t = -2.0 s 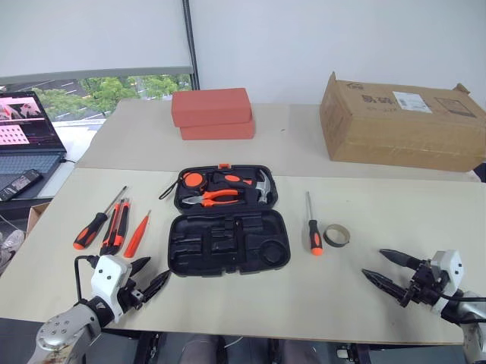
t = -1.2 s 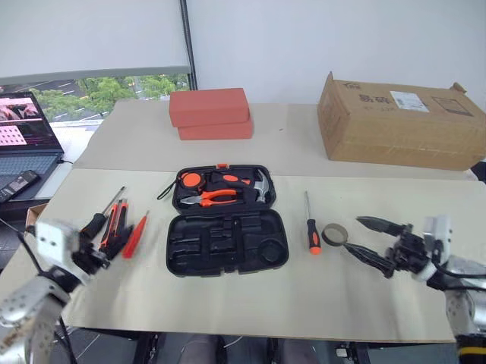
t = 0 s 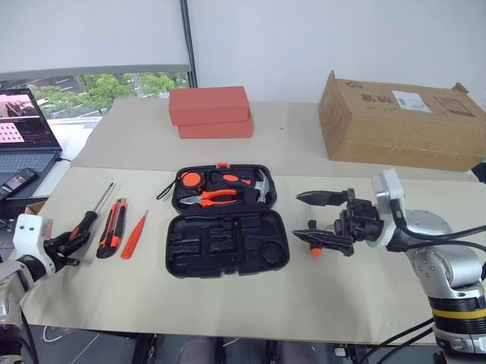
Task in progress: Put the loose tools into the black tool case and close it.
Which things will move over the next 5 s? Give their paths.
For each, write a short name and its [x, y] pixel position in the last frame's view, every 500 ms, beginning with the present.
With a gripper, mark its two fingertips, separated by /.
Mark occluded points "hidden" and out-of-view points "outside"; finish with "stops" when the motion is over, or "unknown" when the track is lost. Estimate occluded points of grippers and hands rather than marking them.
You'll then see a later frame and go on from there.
black and orange screwdriver: [88, 221] [135, 194] [211, 213] [211, 219] stops
black and orange screwdriver: [312, 228] [312, 228] [312, 228] [312, 228] [312, 228] [312, 228] [312, 228] [312, 228] [312, 228] [300, 220] [271, 200]
left gripper: [82, 230]/[90, 234] [127, 200]/[133, 207] [201, 211]/[201, 220] [202, 211]/[200, 223] [203, 191]/[204, 220] [214, 204]/[216, 215] [219, 215]/[219, 220] [217, 216]/[216, 231] [212, 215]/[209, 249] [201, 216]/[201, 256] [178, 217]/[185, 252]
right gripper: [295, 196]/[292, 232] [308, 203]/[304, 237] [324, 213]/[316, 245] [327, 211]/[317, 244] [323, 206]/[315, 240] [321, 208]/[312, 241] [326, 212]/[313, 242] [322, 218]/[308, 239] [316, 223]/[299, 231] [300, 217]/[287, 222] [268, 196]/[261, 203]

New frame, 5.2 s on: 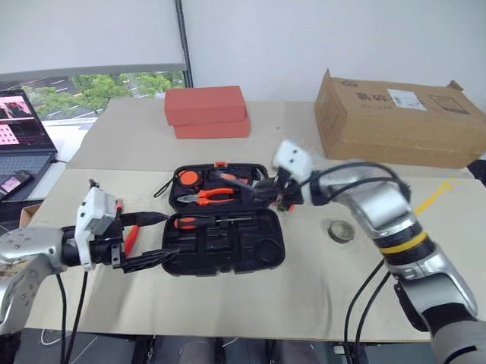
black and orange screwdriver: [260, 192] [245, 218] [239, 224] [238, 224] [238, 228] [238, 231] stops
left gripper: [169, 217]/[179, 251] [156, 220]/[169, 257] [150, 219]/[163, 258] [149, 216]/[161, 255] [149, 216]/[161, 255] [150, 217]/[162, 256] [138, 213]/[156, 245] [120, 215]/[149, 231] [121, 230]/[154, 236] [125, 234]/[151, 237] [131, 232]/[143, 235]
right gripper: [254, 187]/[251, 196] [241, 212]/[240, 221] [233, 207]/[233, 218] [232, 204]/[232, 211] [230, 209]/[230, 213] [229, 218]/[230, 222] [232, 222]/[232, 226] [239, 205]/[238, 220] [253, 186]/[250, 219] stops

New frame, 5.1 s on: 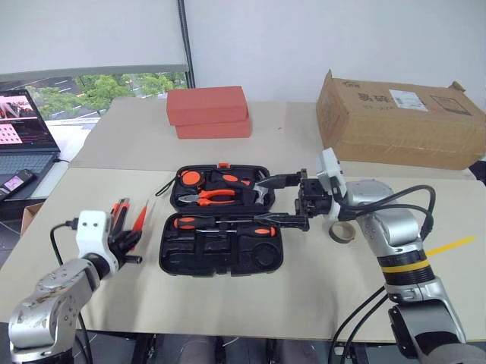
orange tester screwdriver: [137, 227] [164, 220] [195, 234] [195, 236] stops
left gripper: [132, 231]/[141, 234] [159, 220]/[166, 227] [190, 230]/[193, 240] [191, 231]/[193, 242] [193, 231]/[193, 242] [196, 224]/[194, 244] [200, 217]/[198, 228] [204, 223]/[204, 227] [203, 229]/[204, 233] stops
right gripper: [255, 184]/[253, 218] [264, 186]/[260, 221] [272, 189]/[268, 223] [273, 187]/[268, 221] [272, 187]/[267, 221] [271, 187]/[267, 221] [271, 187]/[267, 221] [273, 189]/[268, 223] [274, 191]/[269, 225] stops

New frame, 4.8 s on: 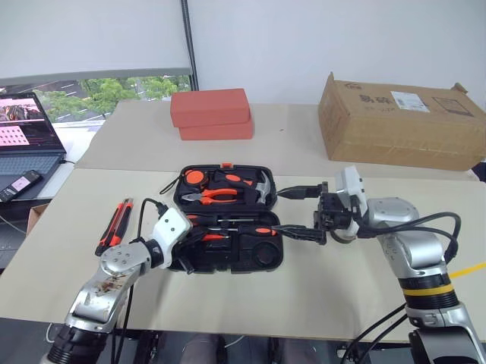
orange and black utility knife: [112, 227] [112, 227] [112, 227] [112, 226] [131, 232] [173, 246] [207, 256] [209, 256] [212, 257] stops
left gripper: [208, 229]/[209, 233] [194, 224]/[194, 227] [150, 220]/[156, 224] [115, 229]/[127, 233] [125, 234]/[135, 240] [161, 244]/[165, 255] [190, 249]/[188, 267] [200, 238]/[196, 260] [210, 226]/[204, 253] [220, 223]/[217, 247] [224, 229]/[222, 246]
right gripper: [276, 193]/[271, 227] [273, 193]/[268, 228] [266, 189]/[262, 223] [261, 186]/[258, 221] [266, 192]/[264, 227] [277, 202]/[276, 238] [286, 211]/[286, 248] [284, 211]/[283, 249] stops

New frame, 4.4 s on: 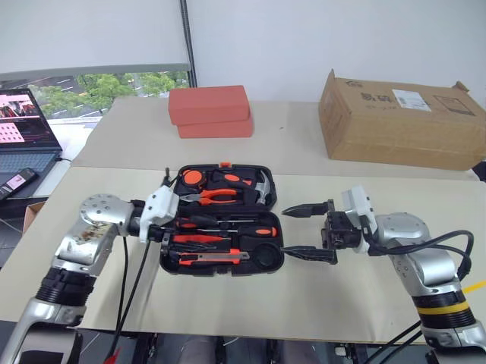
left gripper: [219, 221]/[216, 247] [223, 228]/[221, 246] [228, 234]/[227, 245] [234, 239]/[233, 245] [235, 240]/[234, 246] [230, 261]/[229, 265] [234, 262]/[232, 265] [228, 256]/[226, 259] [226, 259]/[224, 262] [222, 247]/[219, 263] [220, 233]/[216, 264]
right gripper: [282, 212]/[280, 249] [282, 212]/[280, 249] [282, 212]/[280, 248] [282, 212]/[279, 248] [283, 212]/[279, 249] [282, 212]/[279, 248] [283, 212]/[279, 248] [283, 212]/[279, 248] [282, 215]/[279, 250] [300, 220]/[296, 248] [323, 227]/[317, 246]

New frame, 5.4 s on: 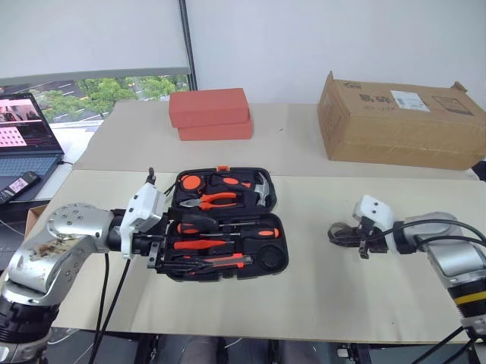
black and orange screwdriver: [213, 225] [213, 225] [213, 225] [213, 225] [213, 225] [208, 226] [203, 227] [202, 227] [206, 233] [209, 237] [210, 235]
black and orange screwdriver: [245, 234] [245, 234] [245, 234] [245, 234] [245, 234] [241, 234] [236, 234] [235, 234] [240, 237] [243, 237] [244, 235]
orange tester screwdriver: [203, 243] [203, 243] [203, 243] [203, 243] [203, 243] [198, 245] [194, 246] [193, 246] [199, 253] [204, 257] [205, 254]
orange and black utility knife: [217, 263] [217, 263] [217, 263] [217, 263] [217, 263] [213, 265] [209, 266] [208, 266] [216, 271] [222, 273] [223, 271]
roll of black tape: [340, 233] [295, 238] [272, 254] [271, 257] [271, 257] [267, 257] [263, 256] [263, 256] [271, 255] [277, 254] [278, 251]
left gripper: [219, 224]/[213, 264] [212, 222]/[208, 264] [210, 224]/[208, 266] [210, 224]/[209, 266] [189, 208]/[197, 239] [161, 191]/[176, 204] [154, 194]/[172, 202] [151, 197]/[169, 204] [149, 198]/[167, 204] [154, 201]/[167, 204] [164, 200]/[168, 203]
right gripper: [335, 234]/[330, 240] [291, 241]/[287, 249] [271, 257]/[267, 265] [265, 254]/[268, 275] [273, 203]/[262, 228] [263, 189]/[259, 197] [265, 186]/[263, 189] [263, 188]/[262, 191] stops

